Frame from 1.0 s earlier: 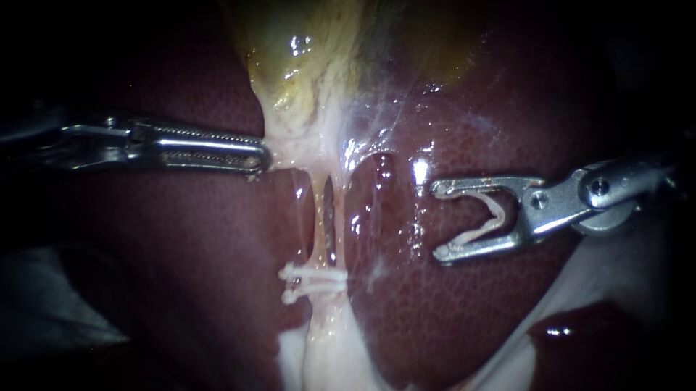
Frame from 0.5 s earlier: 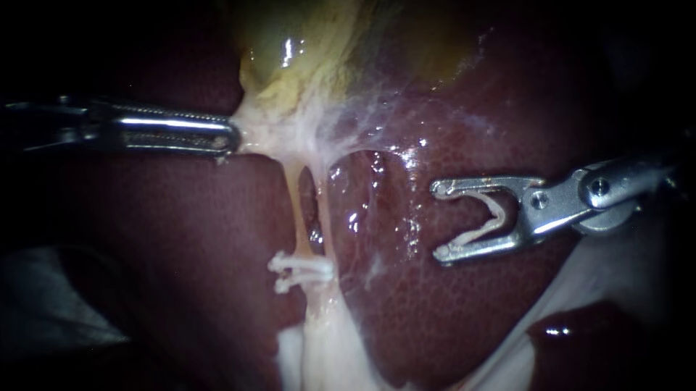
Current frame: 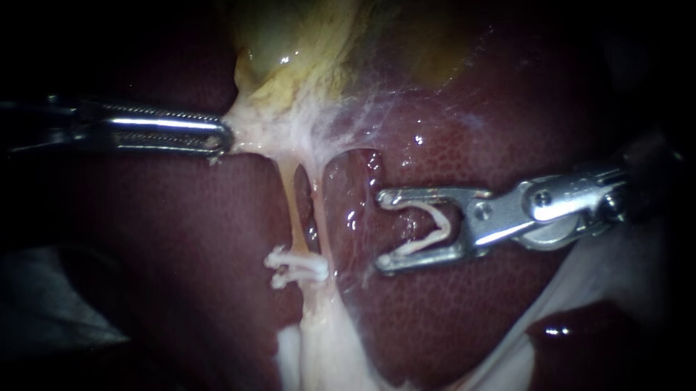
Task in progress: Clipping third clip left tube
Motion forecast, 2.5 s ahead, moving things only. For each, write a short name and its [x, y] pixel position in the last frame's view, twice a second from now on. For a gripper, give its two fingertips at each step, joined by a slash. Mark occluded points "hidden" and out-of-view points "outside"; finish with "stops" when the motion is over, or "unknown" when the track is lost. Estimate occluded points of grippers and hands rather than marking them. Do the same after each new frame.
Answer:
white surgical clip: [420, 231] [370, 231] [337, 225] [323, 224] [298, 224] [294, 218]
right gripper: [378, 199]/[376, 265] [331, 200]/[327, 263] [301, 200]/[295, 258] [288, 202]/[283, 255] [258, 201]/[259, 254] [251, 201]/[251, 243]

